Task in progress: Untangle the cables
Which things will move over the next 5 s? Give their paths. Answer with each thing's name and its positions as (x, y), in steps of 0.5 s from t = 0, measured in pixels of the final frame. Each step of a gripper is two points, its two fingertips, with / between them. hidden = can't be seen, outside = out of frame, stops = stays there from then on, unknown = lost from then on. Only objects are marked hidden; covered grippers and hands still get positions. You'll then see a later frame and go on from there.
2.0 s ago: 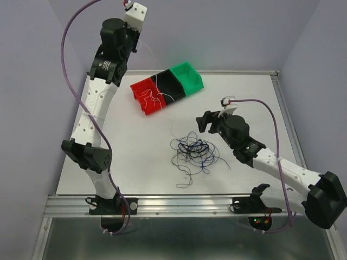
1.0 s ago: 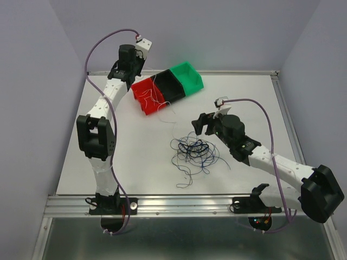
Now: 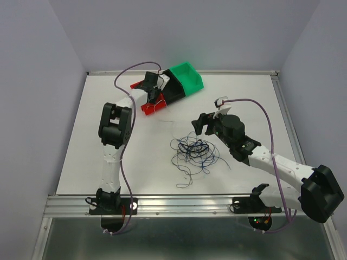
white cable: (162, 109) (162, 109) (162, 109) (162, 109) (162, 109) (162, 108) (160, 102) (158, 88) (157, 92) (154, 94) (150, 95)
robot's left gripper: (151, 100)/(151, 100) (140, 85)/(148, 89) (148, 100)/(157, 107) (162, 117)/(169, 124) (166, 123)/(172, 130) (173, 129)/(173, 129) (158, 106)/(158, 106) (152, 80)/(152, 80) (149, 78)/(149, 78) (138, 79)/(138, 79) (136, 83)/(136, 83)
robot's right gripper: (192, 121)/(207, 117) (192, 121)/(207, 117) (192, 121)/(207, 117) (193, 120)/(207, 116) (193, 120)/(208, 116) (193, 120)/(208, 116) (191, 123)/(205, 118) (180, 139)/(192, 133) (181, 134)/(184, 132) (188, 122)/(192, 121) (188, 122)/(192, 120)

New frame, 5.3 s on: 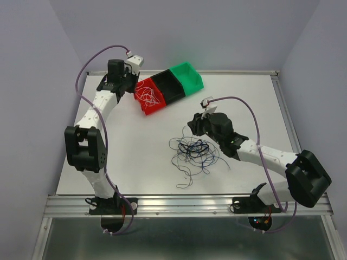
blue cable: (194, 149) (194, 149) (194, 149) (194, 149) (194, 149) (194, 149) (194, 147) (185, 134) (179, 118) (174, 126) (167, 130)
blue cable: (196, 156) (196, 156) (196, 156) (196, 156) (196, 156) (196, 156) (195, 155) (186, 151) (177, 137) (172, 143) (165, 147)
black cable: (193, 148) (193, 148) (193, 148) (193, 148) (193, 148) (193, 148) (193, 147) (185, 139) (177, 127) (175, 135) (168, 139)
robot's left gripper: (137, 85)/(137, 85) (144, 89)/(144, 89) (146, 93)/(149, 94) (145, 85)/(156, 91) (180, 120)/(186, 132) (189, 136)/(191, 144) (186, 126)/(186, 126) (185, 91)/(185, 91) (185, 70)/(185, 70) (176, 85)/(176, 85) (166, 90)/(166, 90)
robot's right gripper: (188, 122)/(192, 120) (188, 122)/(192, 120) (188, 122)/(192, 120) (189, 124)/(197, 121) (205, 116)/(219, 114) (208, 114)/(222, 113) (206, 115)/(220, 112) (192, 129)/(204, 120) (188, 133)/(188, 133) (196, 121)/(208, 115) (179, 146)/(185, 133)

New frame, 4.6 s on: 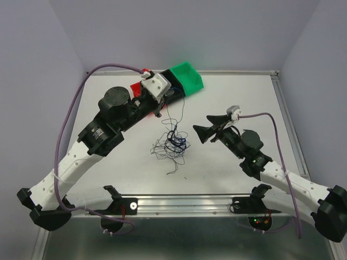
blue cable: (173, 131) (165, 130) (170, 126) (177, 117) (165, 116) (138, 125) (163, 126) (155, 128) (157, 129) (160, 124) (160, 116)
blue cable: (171, 146) (163, 147) (168, 145) (186, 137) (190, 144) (163, 164) (165, 163) (160, 164) (160, 165) (167, 162) (177, 157)
black cable: (175, 140) (166, 139) (170, 136) (177, 131) (173, 138) (125, 138) (178, 139) (158, 138) (158, 144) (170, 145) (184, 143)
robot's left gripper: (174, 90)/(174, 90) (165, 89)/(165, 89) (169, 91)/(169, 91) (149, 86)/(149, 86) (119, 81)/(119, 81) (147, 85)/(147, 85) (153, 88)/(153, 88) (157, 89)/(157, 89) (159, 90)/(159, 90) (155, 87)/(155, 87) (123, 77)/(123, 77)
robot's right gripper: (193, 125)/(205, 116) (177, 151)/(182, 138) (175, 145)/(175, 145) (232, 115)/(232, 115) (255, 117)/(255, 117) (191, 130)/(204, 120) (174, 148)/(181, 131) (167, 153)/(172, 136) (163, 153)/(168, 137) (165, 138)/(165, 138) (204, 128)/(204, 128)

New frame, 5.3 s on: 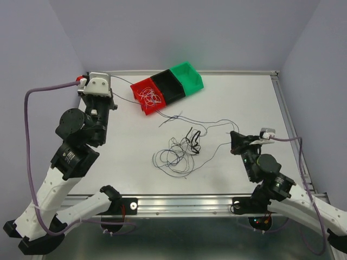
blue cable: (160, 111) (130, 113) (135, 107) (140, 95) (146, 81) (146, 79) (166, 89) (184, 93) (176, 99) (173, 113) (170, 116)
black cable: (192, 141) (183, 141) (183, 142) (181, 143) (177, 144) (176, 144) (173, 148) (170, 151) stops
robot's left gripper: (105, 77)/(105, 77) (74, 78)/(74, 78) (114, 77)/(114, 77) (118, 44)/(118, 44) (148, 45)/(148, 45) (107, 26)/(107, 26) (104, 32)/(104, 32) (164, 83)/(164, 83) (167, 93)/(167, 93) (173, 106)/(173, 106) (175, 106)/(175, 106)
robot's right gripper: (232, 131)/(232, 131) (261, 134)/(261, 134) (199, 135)/(217, 128) (176, 129)/(192, 118) (155, 126)/(166, 109) (159, 131)/(167, 120) (162, 124)/(162, 124) (176, 50)/(176, 50) (166, 69)/(166, 69) (168, 94)/(168, 94) (164, 96)/(164, 96)

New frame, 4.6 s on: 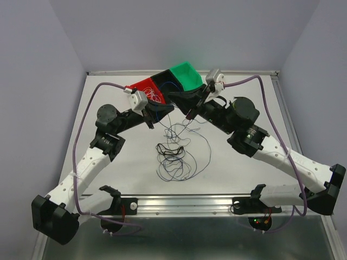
white cable: (150, 97) (150, 97) (150, 97) (150, 97) (150, 97) (150, 97) (150, 97) (150, 97) (150, 97) (149, 98) (145, 102)
blue cable: (172, 114) (170, 117) (168, 118) (167, 115) (172, 96) (177, 77) (173, 66) (169, 74) (171, 82) (170, 86) (166, 90)
robot's left gripper: (174, 106)/(174, 106) (175, 106)/(175, 107) (174, 107)/(174, 108) (170, 100)/(170, 100) (172, 72)/(172, 72) (176, 51)/(176, 51) (166, 48)/(166, 48) (159, 63)/(159, 63) (162, 74)/(162, 74) (168, 89)/(168, 89) (166, 99)/(166, 99)
robot's right gripper: (168, 94)/(168, 94) (164, 96)/(164, 96) (163, 96)/(163, 96) (168, 99)/(172, 94) (206, 101)/(217, 97) (210, 114)/(221, 110) (208, 118)/(219, 113) (205, 119)/(216, 114) stops

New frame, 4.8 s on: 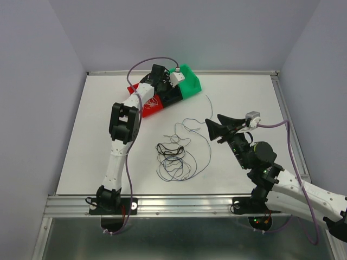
white cable: (147, 99) (139, 107) (135, 111) stops
blue cable: (169, 88) (162, 95) (157, 98) (154, 100) (152, 102) (152, 103) stops
red, black and green bin set: (164, 90) (158, 98) (155, 102) stops
robot's left gripper: (168, 93)/(168, 93) (161, 109)/(161, 109) (152, 83)/(152, 83) (144, 90)/(144, 90) (141, 87)/(141, 87) (155, 86)/(155, 86) (152, 93)/(152, 93) (142, 72)/(153, 85) (130, 93)/(141, 104) (133, 94)/(143, 104) (137, 99)/(144, 106)

